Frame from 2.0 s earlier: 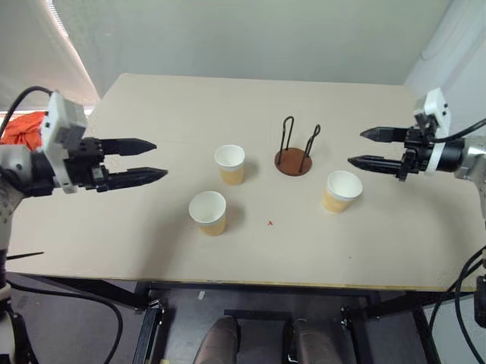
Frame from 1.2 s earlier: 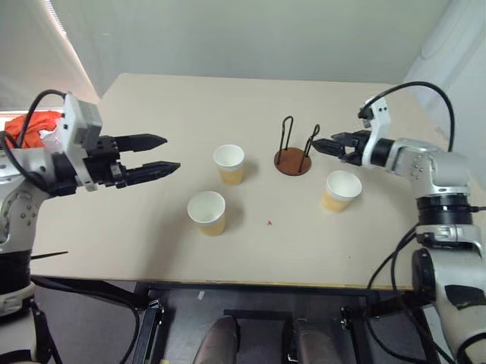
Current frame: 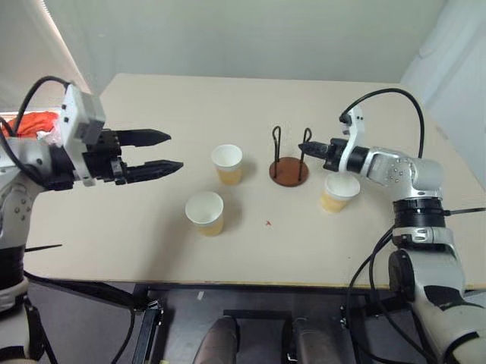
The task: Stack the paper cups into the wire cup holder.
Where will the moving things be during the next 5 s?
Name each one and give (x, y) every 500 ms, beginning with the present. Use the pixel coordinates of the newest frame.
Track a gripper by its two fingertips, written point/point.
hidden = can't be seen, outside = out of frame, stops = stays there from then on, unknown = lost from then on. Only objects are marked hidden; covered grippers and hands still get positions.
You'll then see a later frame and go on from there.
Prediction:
wire cup holder with wooden base: (290, 160) (281, 202) (270, 212) stops
yellow and white paper cup: (342, 191) (342, 191) (342, 191) (342, 191) (342, 191) (343, 189) (337, 178) (292, 167) (269, 197) (264, 209) (264, 209)
left gripper: (172, 137)/(184, 165) (186, 158)/(191, 189) (195, 177)/(196, 207) (193, 166)/(195, 197) (197, 159)/(200, 189) (196, 163)/(198, 195) (192, 165)/(195, 197) (189, 166)/(193, 198) (190, 169)/(194, 202) (196, 195)/(194, 228) (211, 213)/(206, 235)
right gripper: (301, 145)/(298, 146) (295, 186)/(293, 189) (283, 198)/(280, 202) (311, 190)/(311, 208) (339, 172)/(339, 197) (338, 186)/(339, 205) (341, 183)/(336, 191) (302, 174)/(298, 186) (282, 181)/(293, 198) (266, 167)/(287, 209) (262, 154)/(270, 201)

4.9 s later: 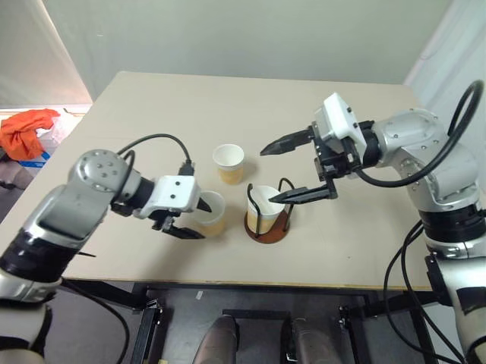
wire cup holder with wooden base: (270, 213) (270, 213) (275, 215) (277, 216) (279, 217) (284, 218) (282, 218) (286, 218) stops
yellow and white paper cup: (264, 209) (264, 209) (271, 210) (273, 210) (277, 212) (281, 214) (279, 214) (284, 214) stops
yellow and white paper cup: (208, 212) (208, 212) (244, 155) (270, 152) (282, 179) (289, 195) (283, 206) (286, 209) stops
yellow and white paper cup: (230, 164) (230, 164) (236, 164) (238, 165) (240, 165) (244, 166) (241, 165) (245, 165) (245, 164) (259, 159) (294, 152)
left gripper: (212, 212)/(206, 237) (207, 221)/(207, 227) (236, 159)/(240, 173) (262, 155)/(265, 169) (274, 181)/(270, 192) (282, 191)/(269, 201) (250, 152)/(237, 173) (246, 151)/(238, 173) (244, 160)/(242, 172) (253, 161)/(253, 168) (279, 153)/(280, 163)
right gripper: (260, 154)/(268, 200) (270, 156)/(277, 203) (347, 162)/(343, 203) (384, 166)/(370, 205) (391, 168)/(370, 205) (392, 172)/(369, 208) (379, 167)/(358, 202) (371, 168)/(352, 203) (378, 170)/(356, 205) (382, 182)/(361, 216) (385, 203)/(367, 238)

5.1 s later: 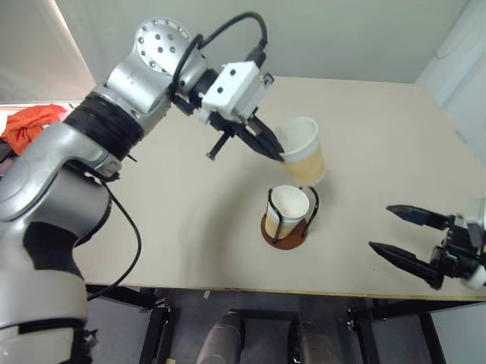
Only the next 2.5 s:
wire cup holder with wooden base: (287, 218) (287, 218) (287, 218) (281, 217) (273, 216) (265, 215)
yellow and white paper cup: (285, 215) (284, 215) (283, 215) (277, 214) (269, 212) (262, 211)
yellow and white paper cup: (287, 209) (286, 210) (284, 210) (278, 209) (270, 208) (263, 206)
yellow and white paper cup: (301, 151) (293, 171) (283, 185) (278, 190) (271, 196) (264, 201)
left gripper: (284, 152)/(285, 162) (276, 171)/(276, 180) (268, 185)/(267, 193) (240, 188)/(241, 200) (204, 190)/(207, 207) (167, 192)/(173, 214)
right gripper: (386, 208)/(368, 243) (402, 219)/(383, 254) (412, 224)/(391, 260) (388, 208)/(373, 242) (360, 189)/(352, 222) (333, 170)/(332, 201)

